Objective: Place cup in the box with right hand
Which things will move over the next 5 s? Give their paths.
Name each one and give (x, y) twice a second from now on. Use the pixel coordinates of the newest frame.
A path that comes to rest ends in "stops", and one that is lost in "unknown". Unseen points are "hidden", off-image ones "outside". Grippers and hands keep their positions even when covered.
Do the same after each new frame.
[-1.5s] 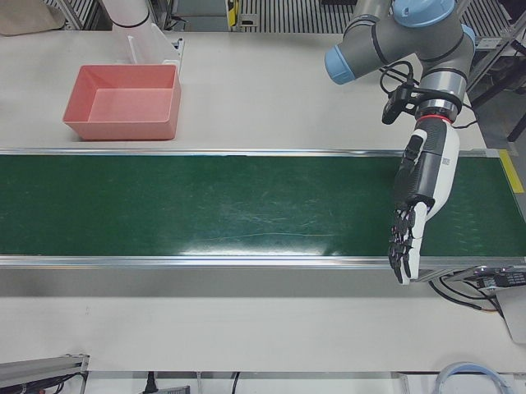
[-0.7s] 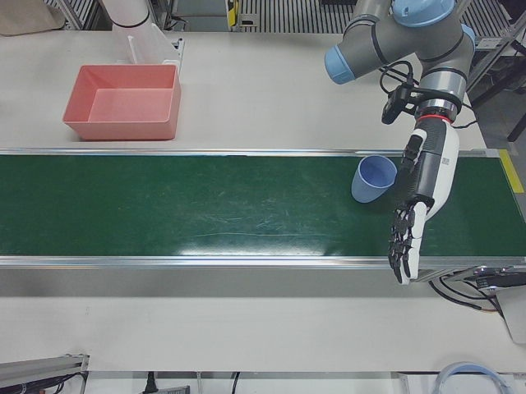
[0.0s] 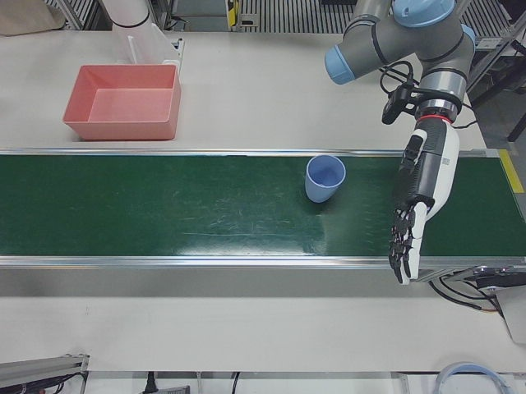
blue plastic cup: (325, 179) (294, 179) (264, 178) (226, 177) (197, 177) (170, 177) (133, 177) (103, 176) (73, 176) (44, 176) (17, 176)

